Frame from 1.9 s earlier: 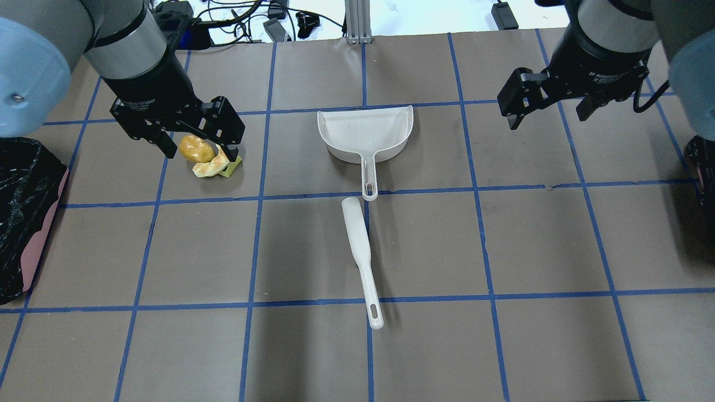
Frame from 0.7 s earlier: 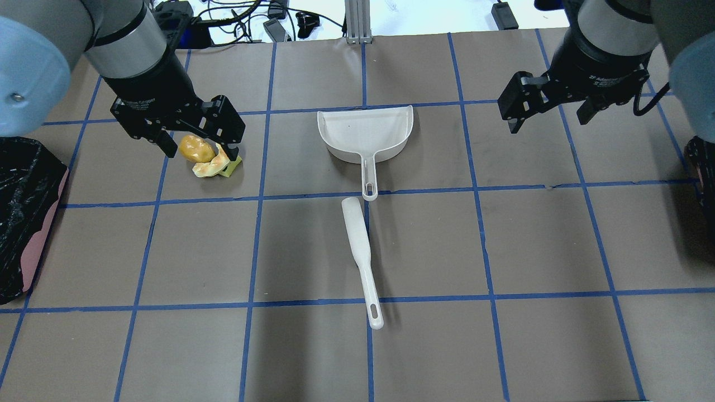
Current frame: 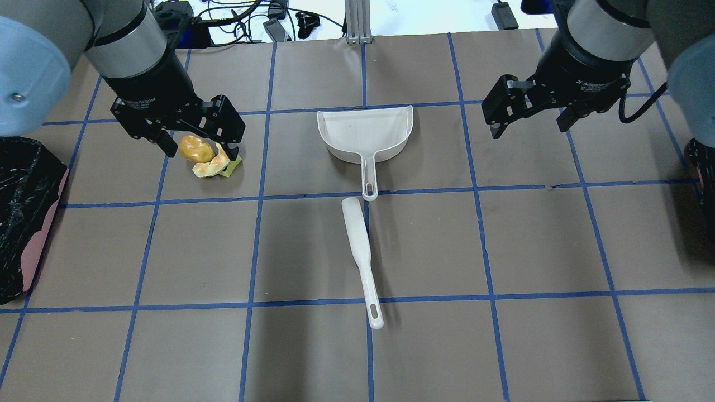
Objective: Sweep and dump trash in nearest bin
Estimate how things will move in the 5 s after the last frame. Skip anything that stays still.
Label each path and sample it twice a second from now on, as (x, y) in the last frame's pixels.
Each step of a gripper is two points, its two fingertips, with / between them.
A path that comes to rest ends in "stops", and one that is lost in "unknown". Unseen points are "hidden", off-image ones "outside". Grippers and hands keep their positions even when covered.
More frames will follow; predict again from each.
robot's left gripper: (179, 154)/(235, 157) (178, 154)/(234, 156) (178, 154)/(234, 156) (178, 154)/(234, 156) (186, 151)/(241, 152) (217, 128)/(267, 127) (274, 112)/(319, 109) (326, 130)/(368, 127) (351, 168)/(392, 164) (359, 181)/(390, 178) (363, 178)/(378, 178)
robot's right gripper: (495, 133)/(557, 127) (483, 149)/(543, 143) (438, 186)/(497, 179) (393, 230)/(447, 221) (360, 255)/(410, 242) (352, 275)/(399, 262) (344, 292)/(389, 277) (345, 296)/(388, 281) (347, 301)/(388, 287) stops

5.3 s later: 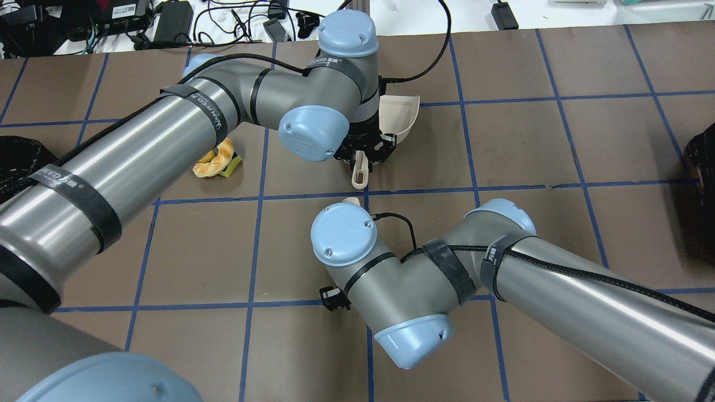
white dustpan: (369, 128) (341, 121) (263, 124) (170, 140) (111, 161) (99, 176) (109, 176) (115, 170) (125, 163) (134, 159) (136, 159)
white hand brush: (362, 258) (362, 258) (362, 254) (363, 234) (359, 196) (345, 147) (316, 133) (284, 137) (277, 141) (279, 146) (272, 159)
robot's left gripper: (354, 168)/(369, 169) (296, 156)/(311, 161) (195, 153)/(207, 161) (70, 163)/(74, 174) (12, 158)/(7, 172) (24, 155)/(16, 168) (39, 155)/(32, 167) (46, 152)/(41, 164) (61, 149)/(57, 160) (70, 148)/(66, 160) (72, 149)/(68, 161)
robot's right gripper: (350, 304)/(386, 292) (360, 300)/(375, 295) (359, 296)/(372, 292) (360, 277)/(373, 274) (363, 236)/(377, 234) (346, 188)/(359, 186) (327, 174)/(339, 170) (300, 179)/(311, 175) (281, 183)/(291, 180) (271, 183)/(282, 185) (249, 193)/(259, 196)

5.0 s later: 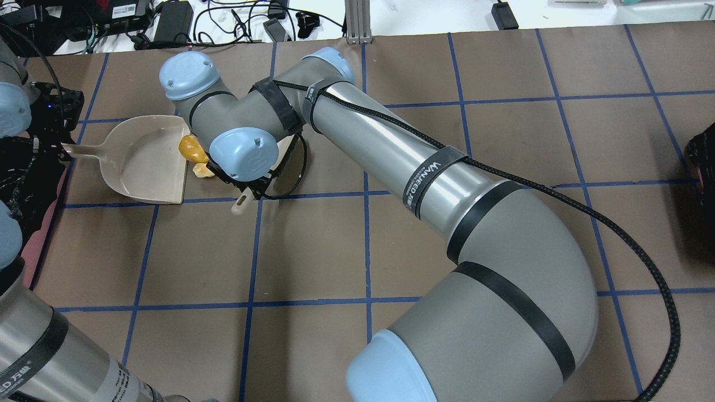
white dustpan: (136, 159) (136, 159) (136, 159) (136, 159) (136, 159) (136, 159) (136, 159) (136, 159) (136, 155) (135, 150) (111, 151)
white hand brush: (273, 159) (255, 172) (237, 175) (216, 175) (191, 175) (172, 182) (159, 194) (150, 206) (173, 186) (203, 160) (241, 139)
orange-yellow bun: (195, 148) hidden hidden hidden (180, 135) (171, 132) (165, 132) (160, 133) hidden hidden hidden
pale curved croissant: (217, 159) hidden hidden hidden hidden hidden hidden hidden hidden hidden (107, 168)
robot's left gripper: (72, 149)/(68, 161) (73, 150)/(69, 161) (73, 150)/(69, 161) (73, 150)/(69, 161) (73, 150)/(69, 161) (73, 150)/(69, 161) (72, 149)/(68, 161) (72, 149)/(68, 160) (71, 147)/(67, 159) (73, 142)/(70, 154) (58, 145)/(55, 158)
robot's right gripper: (250, 193)/(260, 196) (230, 203)/(241, 207) (219, 210)/(230, 213) (212, 212)/(223, 213) (187, 210)/(198, 212) (159, 217)/(171, 219) (131, 231)/(144, 233) (123, 238)/(136, 241) (141, 239)/(154, 241) (161, 221)/(174, 223) (228, 170)/(241, 172)

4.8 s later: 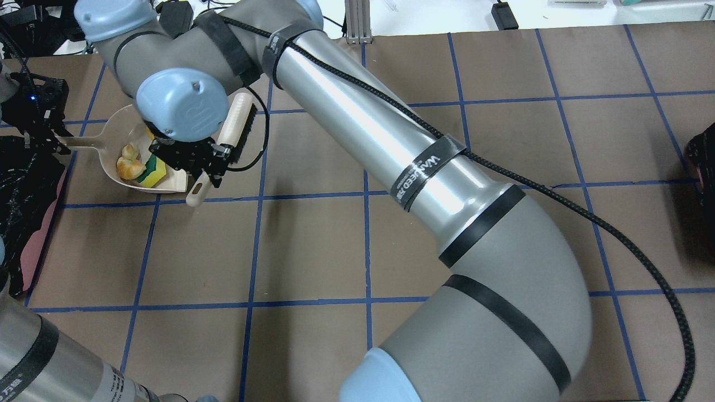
white dustpan: (134, 147) (63, 159) (16, 166) hidden hidden hidden hidden hidden (9, 113) (51, 87) (121, 84)
white hand brush: (223, 142) (279, 134) (322, 135) (343, 152) (364, 169) (373, 184) (373, 200) (371, 215) (369, 228) (370, 237) (371, 244)
orange-yellow bun: hidden hidden (49, 144) hidden hidden (19, 178) stops
pale curved croissant: (131, 163) (59, 180) (11, 191) hidden hidden hidden hidden hidden hidden hidden hidden
yellow-green sponge: (152, 172) (83, 184) (38, 192) hidden hidden hidden hidden hidden hidden hidden hidden
robot's left gripper: (70, 142)/(67, 155) (13, 162)/(10, 175) outside outside outside outside outside outside outside outside (48, 110)/(59, 122)
robot's right gripper: (204, 183)/(217, 185) (272, 156)/(286, 157) (320, 180)/(334, 182) (343, 196)/(358, 197) (355, 209)/(370, 210) (366, 225)/(380, 225) (367, 241)/(381, 241) (363, 256)/(377, 256) (365, 272)/(378, 271) (367, 278)/(381, 278) (369, 284)/(383, 284)

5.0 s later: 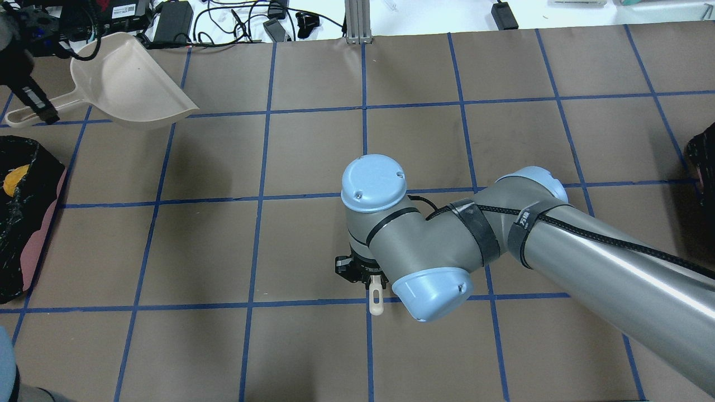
white dustpan: (118, 84) (173, 82) (227, 80) (280, 81) (321, 87) (342, 104) (363, 121) (368, 129) (373, 133) stops
white hand brush: (371, 243) (370, 247) (369, 251) (370, 258) stops
robot's left gripper: (45, 110)/(55, 122) (124, 111)/(138, 118) (192, 117)/(207, 120) (255, 122)/(269, 123) (304, 125)/(318, 126) (339, 145)/(353, 145) (351, 159)/(365, 159) (355, 165)/(369, 165) (364, 171)/(379, 171) stops
robot's right gripper: (370, 284)/(383, 284) (367, 288)/(380, 288) (366, 291)/(379, 291) (360, 291)/(385, 291) (356, 286)/(386, 286) (350, 255)/(394, 257) (362, 224)/(412, 225) (402, 198)/(455, 198) (451, 163)/(505, 164) (513, 113)/(573, 114) (510, 93)/(573, 96)

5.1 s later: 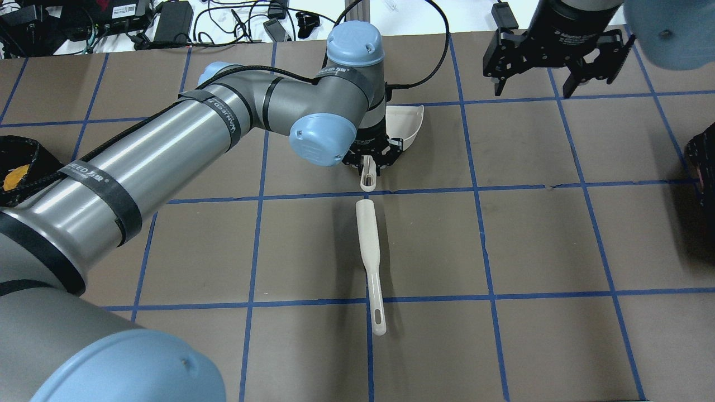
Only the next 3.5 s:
robot's left gripper: (363, 173)/(378, 173) (358, 175)/(378, 175) (336, 164)/(378, 163) (294, 150)/(340, 147) (251, 157)/(306, 154) (213, 170)/(272, 165) (162, 137)/(221, 132) (153, 133)/(213, 128)
robot's right gripper: (500, 91)/(563, 93) (482, 93)/(544, 95) (482, 94)/(544, 95) (482, 94)/(544, 96) (482, 93)/(544, 95) (479, 92)/(541, 94) stops

